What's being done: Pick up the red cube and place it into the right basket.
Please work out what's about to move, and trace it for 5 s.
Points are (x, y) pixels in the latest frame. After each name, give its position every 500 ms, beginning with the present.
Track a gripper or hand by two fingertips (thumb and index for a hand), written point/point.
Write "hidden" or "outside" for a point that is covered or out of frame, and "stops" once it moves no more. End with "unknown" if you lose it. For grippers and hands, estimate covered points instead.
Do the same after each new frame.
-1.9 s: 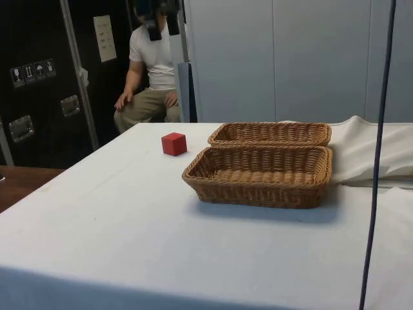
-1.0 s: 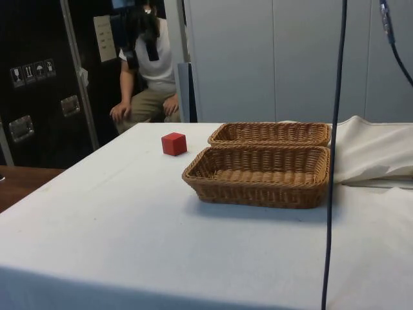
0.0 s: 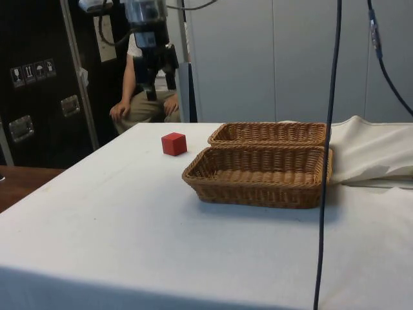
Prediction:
red cube: (174, 144) (174, 144) (174, 144) (174, 144) (174, 144) (174, 144) (174, 144) (174, 144) (173, 138) (173, 124) (174, 107)
black two-finger gripper: (152, 99)/(172, 88) (156, 112)/(176, 101) (161, 118)/(181, 108) (161, 126)/(180, 116) (163, 132)/(181, 122) (165, 138)/(182, 128) (166, 143)/(181, 133) (167, 148)/(180, 139) (167, 144)/(178, 135) (167, 130)/(178, 122) (168, 111)/(180, 104)
hand on the left: (124, 116)/(119, 121) (124, 116)/(119, 121) (124, 116)/(119, 121) (124, 116)/(119, 121) (124, 116)/(119, 121) (124, 116)/(119, 121) (124, 116)/(119, 121) (124, 116)/(119, 121) (124, 116)/(119, 121) (130, 113)/(124, 117) (151, 97)/(147, 104)

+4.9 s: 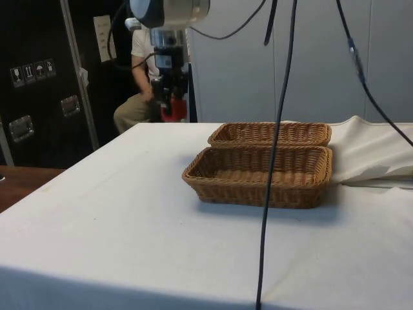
red cube: (174, 110) (177, 94) (191, 92) (205, 90) (222, 95) (234, 106) (243, 119) (247, 129) (248, 136) stops
black two-finger gripper: (167, 114)/(179, 107) (171, 99)/(183, 92) (185, 97)/(196, 90) (200, 96)/(210, 88) (218, 101)/(226, 92) (231, 112)/(238, 103) (239, 125)/(246, 116) (244, 137)/(250, 127) (242, 141)/(252, 128) (238, 135)/(250, 121) (227, 126)/(239, 114)
hand on the left: (153, 98)/(148, 103) (145, 97)/(140, 107) (147, 90)/(142, 99) (149, 84)/(143, 91) (150, 87)/(146, 94) (146, 94)/(140, 100) (144, 104)/(140, 111) (143, 109)/(141, 117) (142, 110)/(140, 117) (151, 69)/(149, 74) (141, 48)/(145, 50)
hand on the right: outside (159, 88)/(161, 94) outside outside outside (170, 98)/(173, 102) (168, 103)/(172, 105) (167, 106)/(172, 108) (167, 105)/(171, 108) (166, 86)/(168, 93) (162, 55)/(159, 60)

